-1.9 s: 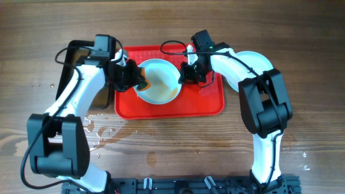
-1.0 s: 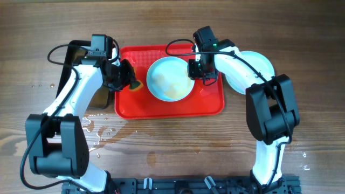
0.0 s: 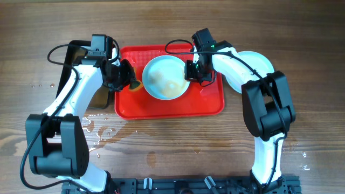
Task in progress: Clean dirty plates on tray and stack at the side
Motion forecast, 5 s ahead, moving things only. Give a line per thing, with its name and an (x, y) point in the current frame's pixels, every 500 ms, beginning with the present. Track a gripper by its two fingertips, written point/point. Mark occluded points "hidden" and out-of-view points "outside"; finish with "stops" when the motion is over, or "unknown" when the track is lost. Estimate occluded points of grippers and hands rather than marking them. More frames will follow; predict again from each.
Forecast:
pale blue plate: (166, 78) (180, 65) (193, 51) (205, 40) (211, 36) (194, 65) (213, 58) (247, 54) (250, 69) (250, 73) (250, 73)
orange and green sponge: (134, 83) (134, 83) (134, 84) (134, 84) (134, 84) (134, 84) (134, 84) (134, 84) (134, 84) (126, 83) (108, 79)
robot's left gripper: (134, 79)/(135, 79) (134, 79)/(134, 79) (134, 80)/(134, 79) (135, 80)/(135, 80) (134, 80)/(134, 80) (134, 80)/(134, 80) (134, 80)/(134, 80) (134, 80)/(134, 80) (134, 80)/(134, 80) (134, 79)/(134, 79) (107, 75)/(107, 75)
robot's right gripper: (188, 80)/(188, 80) (208, 58)/(208, 58) (220, 51)/(220, 51) (221, 46)/(221, 46) (224, 43)/(225, 43) (213, 51)/(213, 51) (235, 51)/(235, 51) (275, 62)/(275, 62) (271, 80)/(271, 80) (261, 72)/(274, 80) (219, 54)/(236, 58)

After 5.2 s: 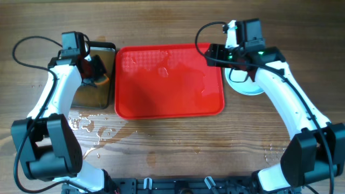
orange and green sponge: (100, 77) (96, 77) (94, 77) (93, 77) (95, 79) (93, 82) (93, 82) (95, 79) (93, 80) (90, 82) (87, 80)
robot's left gripper: (98, 71)/(98, 71) (85, 71)/(97, 66) (77, 73)/(96, 65) (87, 61)/(87, 61) (98, 74)/(98, 74) (97, 84)/(97, 84) (89, 89)/(89, 89) (98, 69)/(98, 69) (104, 71)/(104, 71) (98, 80)/(98, 79) (94, 76)/(95, 75)

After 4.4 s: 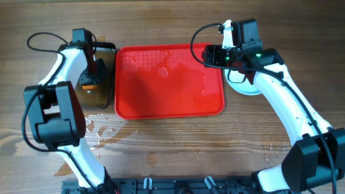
orange and green sponge: (91, 82) (88, 81) (85, 79) stops
robot's left gripper: (99, 79)/(99, 79) (96, 78)/(96, 78) (75, 73)/(101, 61) (76, 73)/(101, 61) (76, 73)/(101, 61) (76, 73)/(101, 61) (76, 73)/(102, 61) (76, 73)/(102, 61) (77, 72)/(103, 60) (63, 69)/(95, 58) (76, 99)/(103, 92)
robot's right gripper: (203, 55)/(223, 54) (203, 54)/(223, 54) (212, 44)/(235, 42) (239, 52)/(271, 49) (254, 46)/(291, 47) (239, 89)/(269, 85) (230, 105)/(258, 96) stops

